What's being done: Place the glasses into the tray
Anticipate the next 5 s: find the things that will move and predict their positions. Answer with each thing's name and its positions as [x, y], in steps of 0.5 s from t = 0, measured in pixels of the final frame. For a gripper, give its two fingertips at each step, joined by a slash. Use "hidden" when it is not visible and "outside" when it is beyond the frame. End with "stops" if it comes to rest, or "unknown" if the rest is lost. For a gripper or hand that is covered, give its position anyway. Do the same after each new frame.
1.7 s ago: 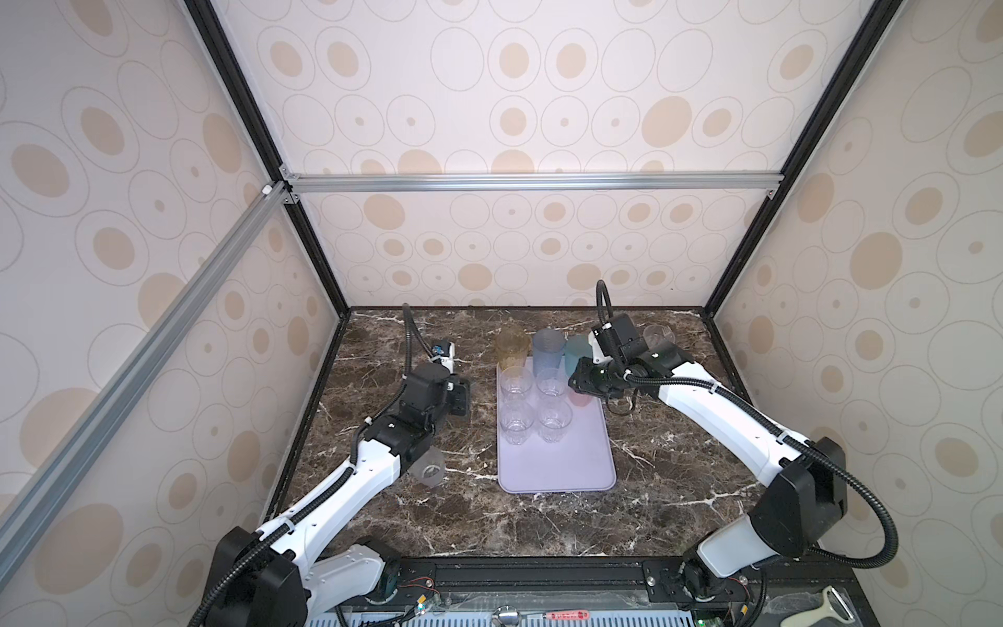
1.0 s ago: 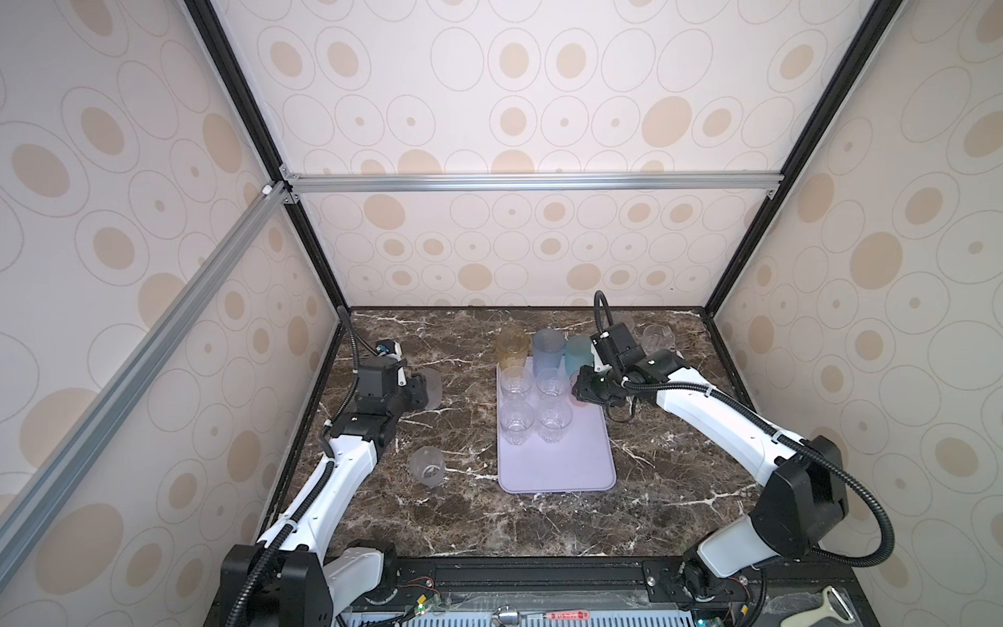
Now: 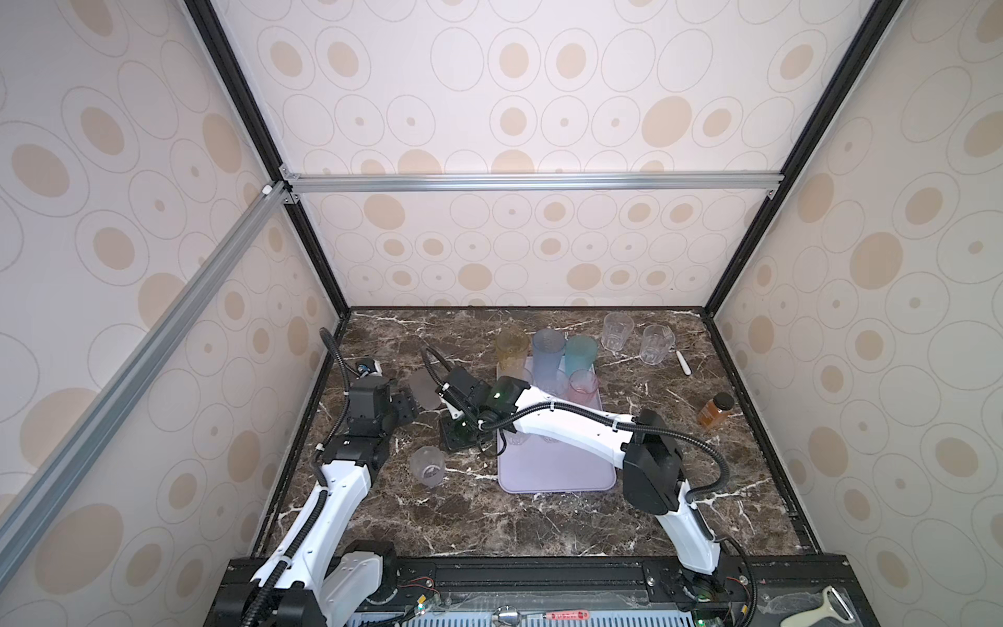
small clear glass: [426, 466] [428, 466] [433, 461] [462, 429] [546, 395] [589, 398] [591, 415] stops
robot's left gripper: [378, 402]/[407, 392] [373, 402]/[402, 392] [375, 401]/[404, 391] [371, 380]/[401, 371] [456, 375]/[487, 378] [505, 386]/[534, 395] [502, 386]/[533, 396] [495, 384]/[525, 393] [492, 386]/[523, 394] [468, 378]/[502, 384] [452, 388]/[483, 390]
robot's right gripper: [441, 446]/[455, 443] [438, 458]/[449, 455] [444, 457]/[446, 456] [475, 411]/[476, 411] [560, 382]/[561, 382] [620, 397]/[621, 397] [608, 415]/[609, 415] [605, 419]/[606, 419] [598, 418]/[608, 418] [594, 385]/[608, 387] [648, 346]/[663, 354]

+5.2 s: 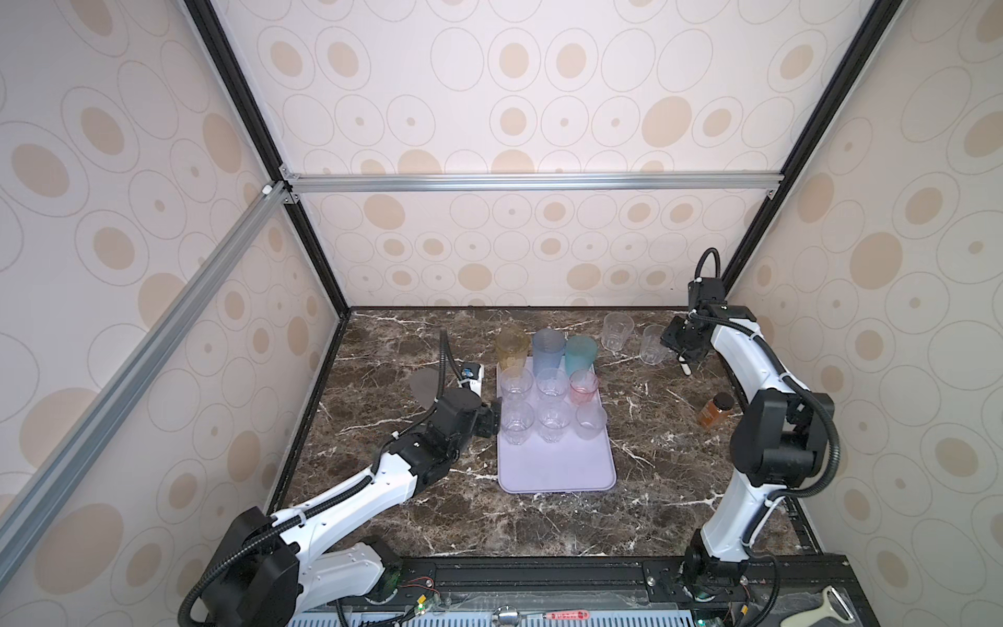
wide clear glass: [655, 345] [654, 346] [654, 348] [651, 345] [613, 381] [567, 427] [528, 463] [521, 460] stops
robot's left gripper: [469, 394]/[500, 400] [481, 394]/[512, 405] [480, 392]/[511, 403] [480, 389]/[511, 400] [481, 376]/[513, 382] [441, 387]/[477, 391] [431, 399]/[465, 402] [431, 402]/[466, 405] [431, 403]/[464, 405] [397, 369]/[427, 365] [445, 359]/[474, 361]
robot's right gripper: [665, 343]/[678, 352] [667, 341]/[678, 349] [669, 350]/[671, 352] [672, 353]/[673, 353] [614, 353]/[615, 354] [564, 423]/[566, 423] [545, 454]/[546, 454] [537, 454]/[538, 454] [527, 454]/[537, 452] [537, 414]/[550, 414] [607, 349]/[621, 355]

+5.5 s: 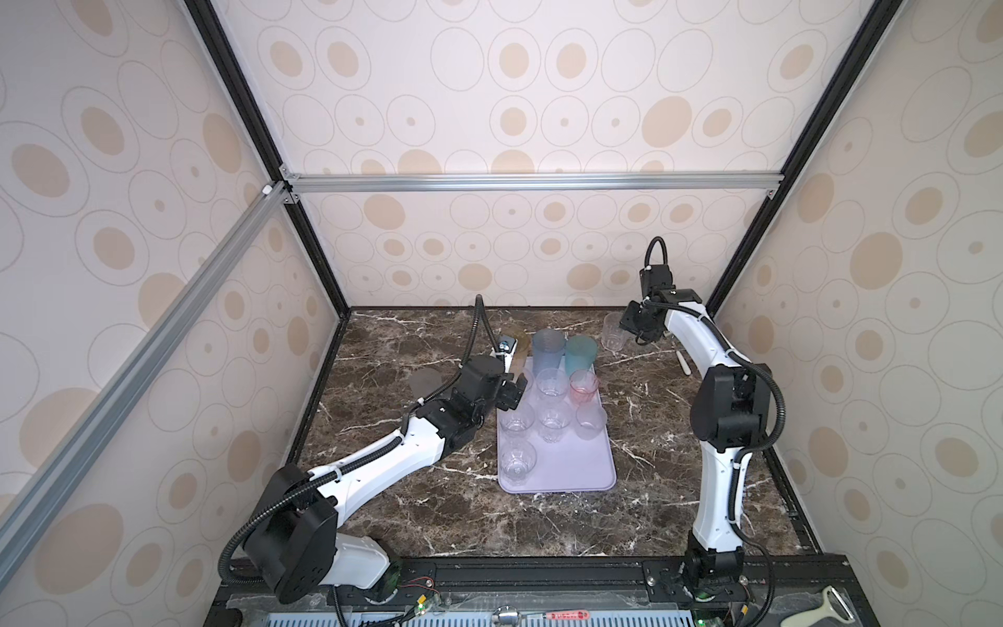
tall clear glass: [616, 332] [616, 334] [614, 330] [611, 326] [570, 384] [566, 458] stops
robot's left gripper: [488, 360]/[521, 375] [502, 358]/[532, 380] [497, 358]/[529, 378] [497, 354]/[532, 367] [481, 372]/[517, 383] [474, 396]/[508, 408] [475, 400]/[509, 411] [475, 400]/[510, 412] [437, 383]/[468, 386] [409, 378]/[423, 377] [409, 377]/[421, 377]
robot's right gripper: [624, 326]/[638, 333] [625, 332]/[634, 337] [631, 340]/[632, 341] [629, 331]/[630, 331] [591, 387]/[592, 388] [583, 448]/[584, 448] [576, 454]/[577, 454] [570, 456]/[578, 454] [565, 422]/[580, 419] [552, 406]/[566, 405] [548, 410]/[561, 409]

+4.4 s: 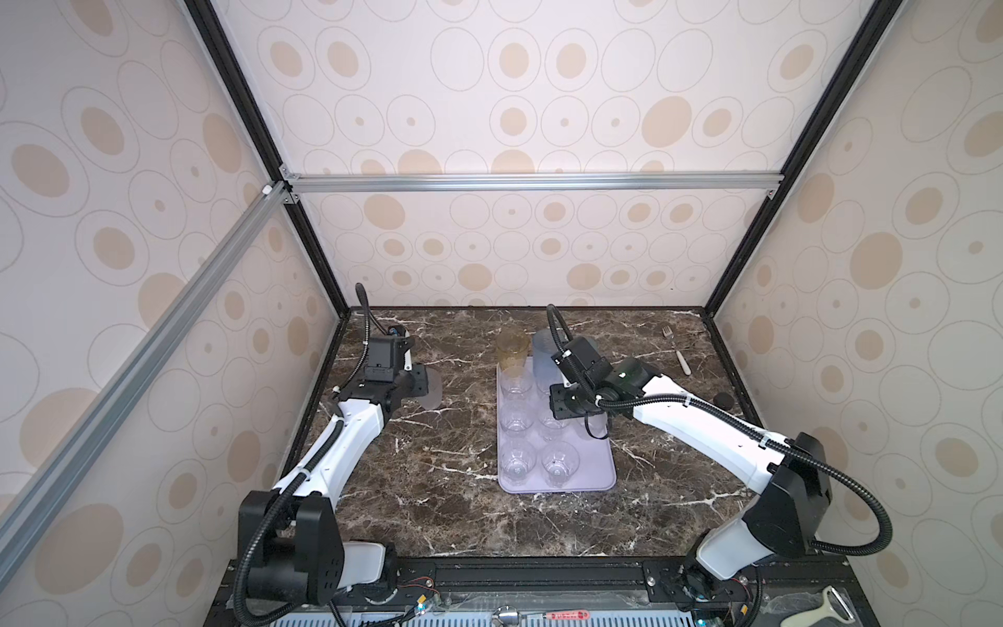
frosted white tumbler: [426, 389] [426, 389] [426, 389] [434, 386] [477, 373] [496, 374] [505, 375] [508, 374] [510, 373] [558, 370] [616, 403]
robot's left gripper: [408, 375]/[423, 374] [410, 378]/[422, 378] [409, 377]/[418, 377] [415, 379]/[416, 379] [457, 361]/[457, 361] [490, 369]/[490, 369] [498, 366]/[499, 366] [503, 364]/[504, 364] [504, 357]/[516, 358] [482, 351]/[503, 354] [461, 368]/[485, 372]
robot's right gripper: [552, 405]/[566, 404] [548, 409]/[562, 408] [546, 411]/[560, 410] [545, 413]/[558, 412] [518, 389]/[532, 388] [508, 371]/[523, 368] [526, 360]/[529, 359] [528, 357]/[533, 356] [535, 356]/[536, 356] [564, 356]/[565, 356] [644, 396]/[645, 396]

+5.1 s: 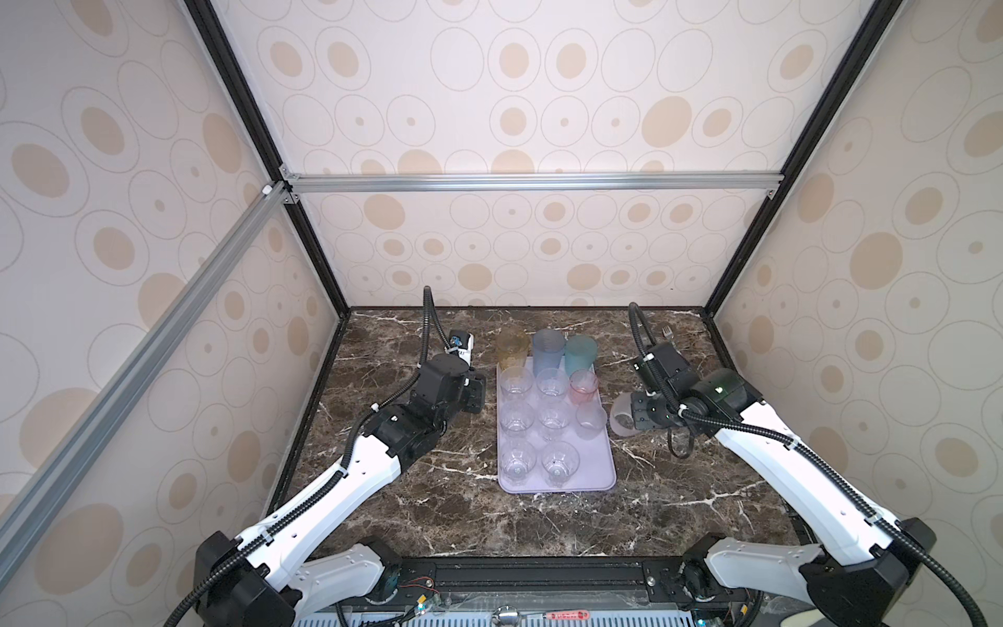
frosted white tumbler: [627, 414] [619, 440] [609, 448] [602, 455] stops
robot's left gripper: [461, 370]/[485, 375] [460, 380]/[484, 385] [461, 380]/[484, 384] [460, 380]/[484, 385] [459, 381]/[483, 386] [429, 374]/[460, 377] [390, 397]/[430, 391] [378, 401]/[418, 394] [386, 388]/[427, 388] [392, 396]/[432, 398] [375, 393]/[416, 391]
robot's right gripper: [648, 410]/[649, 410] [628, 448]/[629, 448] [615, 449]/[616, 449] [617, 453]/[619, 453] [615, 452]/[619, 452] [638, 399]/[659, 402] [669, 386]/[705, 394] [664, 395]/[697, 402] [651, 392]/[683, 396] stops

